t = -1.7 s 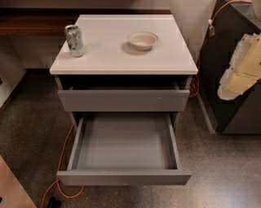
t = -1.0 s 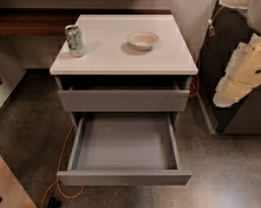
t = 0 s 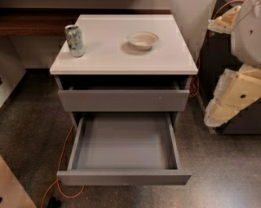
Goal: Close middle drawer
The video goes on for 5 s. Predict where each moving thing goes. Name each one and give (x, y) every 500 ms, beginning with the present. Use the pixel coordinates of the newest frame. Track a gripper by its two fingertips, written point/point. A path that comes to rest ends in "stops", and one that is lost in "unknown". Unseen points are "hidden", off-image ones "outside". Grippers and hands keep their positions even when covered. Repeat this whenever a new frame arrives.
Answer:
robot gripper: (210, 123)/(210, 25) (198, 124)/(199, 38) (186, 132)/(188, 59) (176, 145)/(178, 83) (167, 159)/(170, 105) (159, 173)/(163, 123) (156, 180)/(159, 133) (155, 183)/(157, 137) (153, 180)/(154, 146) (149, 177)/(150, 156) (146, 178)/(146, 163)

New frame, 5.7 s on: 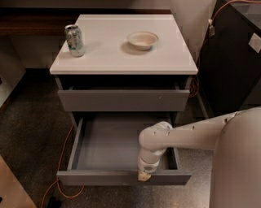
gray drawer: (125, 149) (125, 148) (125, 148) (125, 147) (125, 143) (125, 140) (125, 138) (125, 134) (125, 129) (125, 126) (125, 123)
robot gripper: (142, 179)/(142, 173) (140, 181)/(141, 175) (139, 183)/(139, 177) (138, 183)/(138, 178) (138, 179)/(138, 173) (138, 174)/(138, 169) (139, 171)/(139, 165) (141, 165)/(141, 160) (145, 159)/(145, 154) (145, 155)/(145, 150) (146, 150)/(146, 146)

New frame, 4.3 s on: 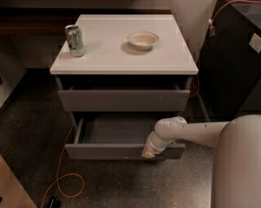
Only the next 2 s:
gray drawer: (125, 128) (125, 124) (125, 121) (125, 118) (125, 116)
robot gripper: (145, 156)/(145, 152) (145, 152)/(145, 147) (146, 147)/(146, 143) (146, 143)/(146, 139) (146, 141)/(146, 137)

